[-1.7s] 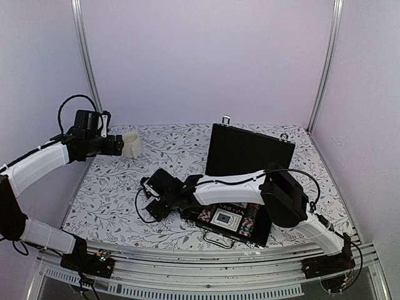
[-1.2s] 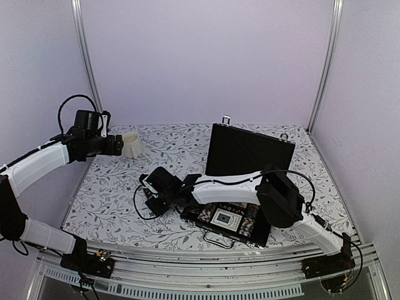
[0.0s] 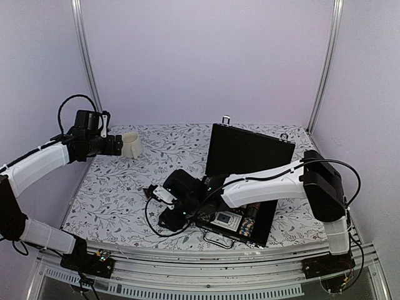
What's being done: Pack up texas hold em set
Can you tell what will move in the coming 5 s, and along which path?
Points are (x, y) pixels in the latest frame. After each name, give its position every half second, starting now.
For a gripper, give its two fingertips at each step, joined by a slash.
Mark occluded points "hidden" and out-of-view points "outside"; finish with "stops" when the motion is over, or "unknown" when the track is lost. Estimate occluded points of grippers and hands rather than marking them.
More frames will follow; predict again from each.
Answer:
robot's left gripper: (101, 143)/(122, 144) (102, 144)/(123, 145) (102, 145)/(124, 147) (103, 145)/(124, 147) (103, 145)/(125, 148) (103, 145)/(125, 148) (99, 142)/(121, 145) (91, 136)/(114, 138) stops
robot's right gripper: (161, 223)/(170, 212) (191, 206)/(202, 196) (229, 200)/(241, 194) (228, 200)/(240, 194) (229, 197)/(241, 192) (227, 196)/(244, 188) (187, 187)/(206, 177) (149, 205)/(165, 192) (147, 209)/(164, 193) (143, 204)/(160, 189) (143, 201)/(159, 187)

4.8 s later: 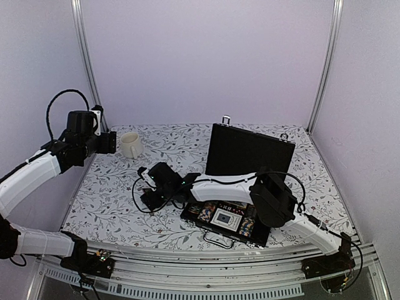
black triangular all-in marker: (149, 193) (149, 193) (149, 193) (159, 199) (167, 203) (191, 203) (232, 215) (227, 218) stops
robot's right gripper: (143, 201)/(159, 187) (144, 197)/(158, 185) (146, 196)/(157, 187) (159, 216)/(170, 205) (167, 224)/(178, 213) (190, 205)/(202, 194) (230, 219)/(241, 210) (225, 222)/(235, 213) (222, 223)/(232, 213) (222, 226)/(235, 213) (238, 194)/(255, 185)

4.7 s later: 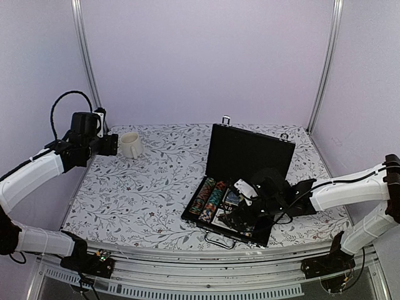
black poker case: (238, 184) (238, 184) (238, 184) (237, 185) (226, 196) (219, 204) (219, 204) (213, 202) (194, 197) (188, 195) (188, 195)
robot's left gripper: (93, 138)/(116, 141) (93, 138)/(116, 141) (93, 138)/(116, 141) (94, 139)/(117, 142) (94, 139)/(117, 142) (94, 139)/(117, 142) (95, 139)/(118, 142) (95, 139)/(117, 142) (95, 139)/(118, 142) (120, 145)/(141, 150) (181, 158)/(197, 167)
robot's right gripper: (224, 221)/(239, 207) (256, 187)/(273, 185) (279, 173)/(294, 176) (276, 154)/(289, 152) (266, 163)/(270, 156) (257, 185)/(255, 178) (258, 198)/(269, 202) (251, 204)/(261, 207) (217, 190)/(231, 190) (241, 194)/(254, 194) (238, 224)/(247, 226)

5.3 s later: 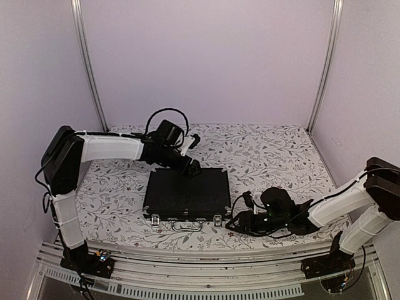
black poker case: (188, 195) (188, 195) (188, 195) (188, 196) (188, 198) (189, 202) (191, 204) (191, 204) (197, 200) (212, 190) (216, 186)
robot's left gripper: (186, 163)/(201, 172) (187, 167)/(202, 175) (187, 167)/(202, 174) (187, 167)/(203, 174) (183, 172)/(199, 178) (182, 176)/(199, 182) (153, 187)/(173, 190) (139, 223)/(156, 219) (160, 236)/(178, 232) (209, 224)/(226, 221) (176, 191)/(194, 191)
robot's right gripper: (226, 227)/(234, 230) (216, 228)/(222, 230) (216, 229)/(220, 231) (217, 225)/(219, 226) (222, 223)/(225, 224) (231, 220)/(236, 221) (246, 207)/(255, 208) (240, 202)/(249, 204) (238, 199)/(247, 201) (243, 195)/(253, 196) (246, 211)/(253, 213)

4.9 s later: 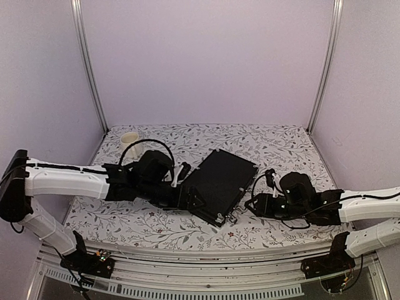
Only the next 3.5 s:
robot's left gripper: (187, 204)/(205, 204) (172, 178)/(188, 181) (180, 185)/(193, 191) (180, 188)/(192, 194) (180, 188)/(192, 194) (176, 186)/(190, 193) (178, 150)/(194, 153) (107, 149)/(123, 142)
robot's right gripper: (246, 204)/(254, 206) (243, 220)/(249, 221) (236, 218)/(240, 220) (232, 222)/(234, 223) (228, 222)/(230, 222) (229, 218)/(237, 218) (220, 179)/(240, 176) (268, 146)/(287, 151)

